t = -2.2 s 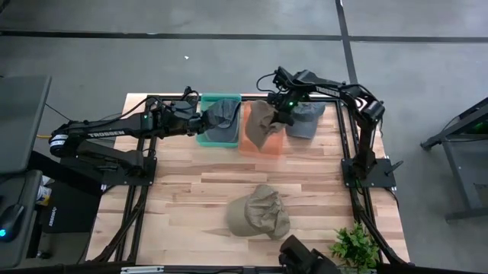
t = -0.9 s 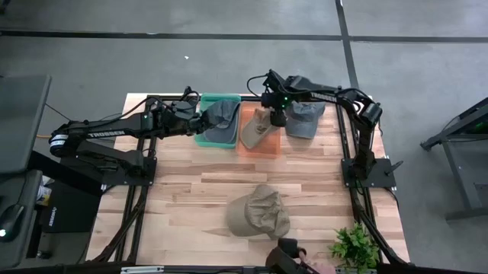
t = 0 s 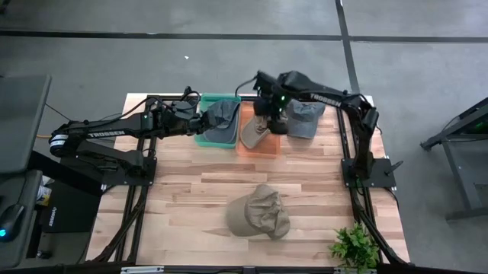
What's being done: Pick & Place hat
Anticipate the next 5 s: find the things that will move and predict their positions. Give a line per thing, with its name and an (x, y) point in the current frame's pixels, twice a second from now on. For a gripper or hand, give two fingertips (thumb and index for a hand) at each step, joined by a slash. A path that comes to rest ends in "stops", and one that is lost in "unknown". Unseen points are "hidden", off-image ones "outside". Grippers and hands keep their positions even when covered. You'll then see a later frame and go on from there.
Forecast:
tan cap: (260, 128) (260, 128) (260, 127) (261, 120) (257, 119) (248, 121) (246, 126) stops
blue cap: (220, 121) (220, 121) (220, 121) (219, 121) (214, 121) (210, 122) stops
teal bin: (217, 121) (217, 121) (217, 121) (215, 120) (210, 121) (206, 122) stops
orange bin: (258, 130) (258, 130) (258, 130) (258, 126) (252, 126) (248, 128) stops
robot's left gripper: (216, 122)/(224, 119) (215, 125)/(224, 122) (216, 127)/(224, 125) (215, 126)/(224, 125) (215, 126)/(224, 125) (216, 126)/(224, 126) (216, 127)/(224, 126) (216, 127)/(224, 127) (216, 129)/(225, 129) (210, 131)/(218, 132) (206, 132)/(215, 133)
robot's right gripper: (266, 129)/(264, 120) (266, 136)/(261, 127) (265, 138)/(262, 132) (261, 135)/(260, 134) (259, 136)/(258, 136) (256, 137)/(255, 136) (259, 133)/(253, 129) (261, 118)/(258, 109) (277, 133)/(278, 123) (296, 145)/(297, 136) (299, 146)/(300, 137)

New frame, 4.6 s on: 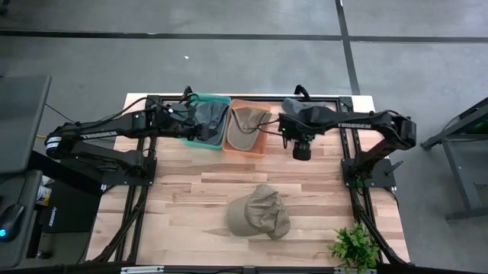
blue cap: (303, 119) (303, 119) (303, 119) (303, 119) (303, 118) (303, 116) (302, 115) (302, 115) (298, 116) (291, 110) (280, 101)
robot's right gripper: (299, 144)/(300, 135) (299, 145)/(300, 136) (297, 150)/(299, 142) (300, 141)/(302, 133) (298, 138)/(301, 130) (297, 137)/(300, 129) (299, 133)/(302, 125) (299, 129)/(299, 128) (299, 123)/(299, 123) (308, 116)/(308, 116) (298, 112)/(299, 112)

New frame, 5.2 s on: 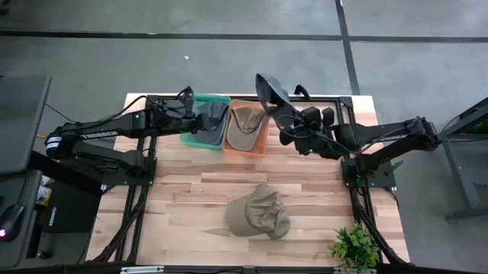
blue cap: (275, 98) (264, 107) (261, 115) (259, 119) (257, 117) (250, 116) (243, 116) (238, 116) (238, 116) (236, 120) (227, 117)
robot's left gripper: (212, 120)/(220, 119) (223, 115)/(230, 115) (232, 108)/(236, 111) (239, 108)/(242, 112) (241, 108)/(242, 112) (241, 107)/(242, 112) (241, 109)/(242, 114) stops
robot's right gripper: (294, 111)/(294, 111) (285, 115)/(286, 115) (291, 120)/(291, 120) (289, 123)/(289, 123) (287, 120)/(287, 119) (276, 123)/(276, 122) (271, 118)/(271, 118) (266, 117)/(266, 117) (266, 118)/(266, 117) (265, 121)/(266, 117) (284, 115)/(285, 108)

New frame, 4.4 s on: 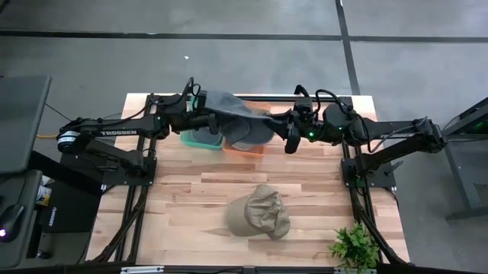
blue cap: (237, 120) (229, 118) (220, 115) (206, 114) (195, 118) (196, 116) (197, 116) (199, 115) (200, 113) (201, 114) (196, 116)
robot's left gripper: (242, 112)/(242, 112) (241, 111)/(241, 111) (233, 107)/(233, 107) (208, 107)/(208, 107) (198, 109)/(198, 109) (199, 113)/(199, 113) (201, 115)/(201, 115) (202, 112)/(202, 112) (204, 112)/(204, 112) (203, 114)/(203, 114) (200, 118)/(200, 118)
robot's right gripper: (265, 120)/(266, 117) (279, 117)/(280, 109) (303, 115)/(304, 107) (302, 121)/(303, 113) (301, 124)/(303, 115) (301, 126)/(303, 117) (301, 128)/(303, 119) (301, 129)/(303, 120) stops

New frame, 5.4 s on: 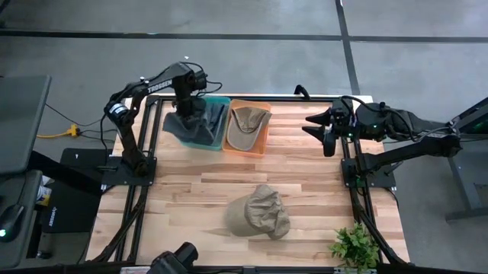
blue cap: (188, 122) (203, 117) stops
hand on the left: outside (169, 271)/(166, 260) (187, 269)/(185, 256) (189, 267)/(187, 247) (188, 266)/(182, 239) (189, 264)/(184, 234) outside outside outside outside outside
robot's left gripper: (188, 130)/(188, 130) (205, 113)/(205, 113) (211, 114)/(211, 114) (210, 110)/(212, 116) (204, 98)/(210, 109) (208, 91)/(216, 102) (210, 82)/(220, 89) (214, 94)/(214, 94) (210, 102)/(210, 102) (211, 118)/(211, 118) (213, 111)/(213, 111)

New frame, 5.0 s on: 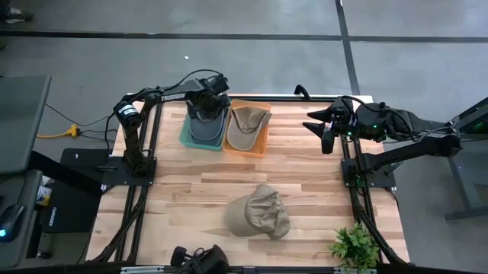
robot's left gripper: (213, 111)/(213, 111) (215, 96)/(215, 96) (217, 111)/(217, 111) (216, 162)/(216, 162) (219, 203)/(219, 203) (213, 214)/(222, 213) (224, 222)/(235, 218) (227, 224)/(237, 218) (233, 219)/(242, 213) (239, 213)/(244, 210) (242, 212)/(242, 212)
robot's right gripper: (303, 124)/(307, 115) (303, 125)/(306, 117) (303, 125)/(306, 117) (303, 128)/(305, 120) (302, 132)/(305, 123) (302, 132)/(304, 125) (302, 134)/(304, 126) (302, 139)/(303, 130) stops

